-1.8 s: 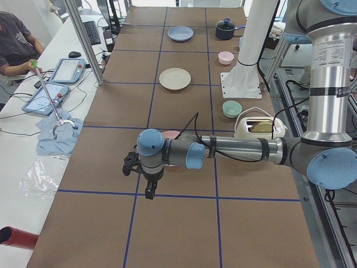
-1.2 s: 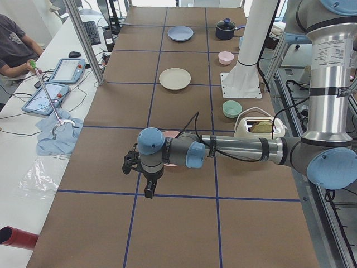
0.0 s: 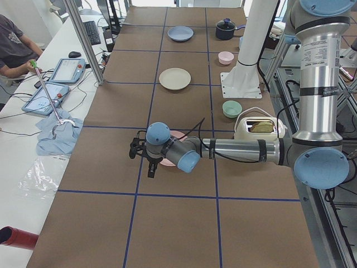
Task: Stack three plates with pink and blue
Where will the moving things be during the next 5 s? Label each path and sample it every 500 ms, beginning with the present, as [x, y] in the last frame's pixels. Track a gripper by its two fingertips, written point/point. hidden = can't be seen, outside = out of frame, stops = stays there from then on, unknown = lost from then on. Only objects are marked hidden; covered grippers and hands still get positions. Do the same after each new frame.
pink plate: [172, 148] [172, 148] [172, 148] [172, 148] [173, 143] [173, 138] [173, 133] [169, 116] [165, 98] [161, 84] [162, 81]
robot's left gripper: [151, 173]/[156, 156] [165, 171]/[166, 155] [170, 168]/[171, 155] [171, 166]/[172, 160] [171, 166]/[172, 162] [172, 161]/[172, 161] [169, 149]/[170, 149] [162, 127]/[162, 126] [165, 108]/[165, 107] [167, 100]/[167, 99] [167, 96]/[167, 95]
robot's right gripper: [176, 5]/[176, 1] [174, 5]/[174, 0] [173, 5]/[173, 1] [173, 5]/[173, 1] [173, 5]/[173, 1] [173, 5]/[173, 1] [173, 5]/[173, 1] [174, 13]/[174, 9] [178, 23]/[177, 19] [180, 27]/[180, 23] [181, 29]/[181, 26]

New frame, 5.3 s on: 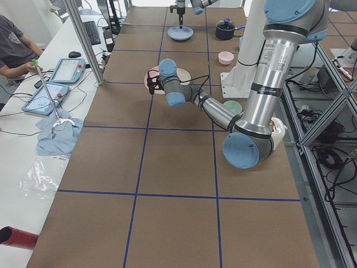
pink plate: [162, 79] [166, 77] [170, 76] [173, 74] [174, 75] [174, 77] stops
blue plate: [180, 33] [180, 31] [180, 29] [180, 27] [176, 29] [172, 30] [169, 35] [171, 49] [173, 64] [174, 72] [174, 74]
robot's left gripper: [167, 95]/[167, 94] [170, 89]/[170, 88] [177, 85]/[177, 85] [179, 85]/[179, 84] [179, 86]/[179, 84] [179, 88]/[176, 79] [175, 93]/[173, 81] [171, 100]/[170, 88] [170, 101]/[170, 89] [170, 106]/[169, 93] [168, 109]/[168, 97]
robot's right gripper: [182, 29]/[181, 27] [182, 30]/[182, 29] [181, 27]/[181, 27] [179, 22]/[179, 22] [178, 21]/[178, 21] [175, 20]/[175, 20] [170, 29]/[170, 29] [172, 47]/[172, 47] [176, 62]/[176, 62] [177, 65]/[178, 65] [177, 65]/[178, 65]

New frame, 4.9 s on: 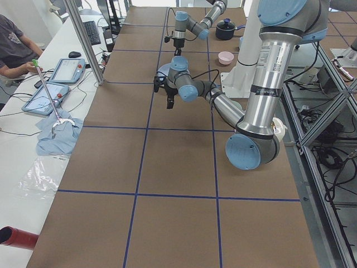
robot's left gripper: [168, 108]/[168, 96] [159, 118]/[162, 105] [144, 142]/[150, 128] [130, 177]/[141, 161] [132, 195]/[144, 179] [137, 206]/[149, 189] [143, 202]/[152, 184] [152, 195]/[158, 175] stops
robot's right gripper: [177, 65]/[178, 65] [175, 62]/[177, 60] [169, 49]/[172, 46] [170, 31]/[170, 26] [174, 17]/[172, 11] [178, 13]/[176, 7] [179, 13]/[178, 7] [179, 11]/[179, 6] [179, 9]/[179, 3] [179, 5]/[179, 0] [177, 4]/outside

